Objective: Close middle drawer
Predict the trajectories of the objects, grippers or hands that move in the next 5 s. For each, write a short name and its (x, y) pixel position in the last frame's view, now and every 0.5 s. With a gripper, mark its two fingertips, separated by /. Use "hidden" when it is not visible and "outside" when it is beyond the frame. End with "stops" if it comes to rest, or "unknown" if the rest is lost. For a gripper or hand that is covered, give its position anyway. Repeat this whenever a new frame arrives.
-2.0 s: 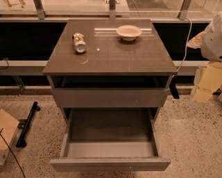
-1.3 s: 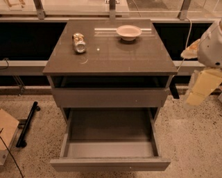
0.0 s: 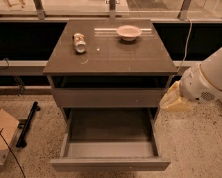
robot gripper: (160, 104)/(162, 108) (155, 112)/(157, 116) (152, 121)/(153, 125) (150, 131)/(152, 134) (150, 138)/(151, 142) (150, 145)/(151, 150) (149, 152)/(151, 156) (150, 156)/(151, 160) (150, 159)/(151, 163) (149, 161)/(150, 165) (147, 165)/(148, 168)

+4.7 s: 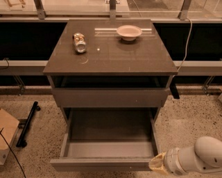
grey wooden drawer: (110, 140) (110, 140) (110, 139) (110, 137) (110, 137) (110, 135) (110, 133) (110, 129) (110, 128) (110, 126) (110, 121)
robot gripper: (149, 163)/(149, 167) (146, 166)/(147, 169) (143, 165)/(144, 169) (142, 164)/(142, 167) (140, 164)/(141, 167) (137, 159)/(137, 161) (134, 155)/(135, 158) (132, 150)/(132, 153) (130, 148)/(130, 150) (128, 145)/(128, 147) (125, 138)/(125, 140)

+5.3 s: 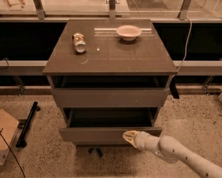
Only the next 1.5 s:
grey wooden drawer: (110, 119) (110, 117) (110, 115) (110, 114)
robot gripper: (123, 134)/(123, 137) (122, 130)/(123, 133) (123, 127)/(120, 135) (123, 124)/(117, 138)

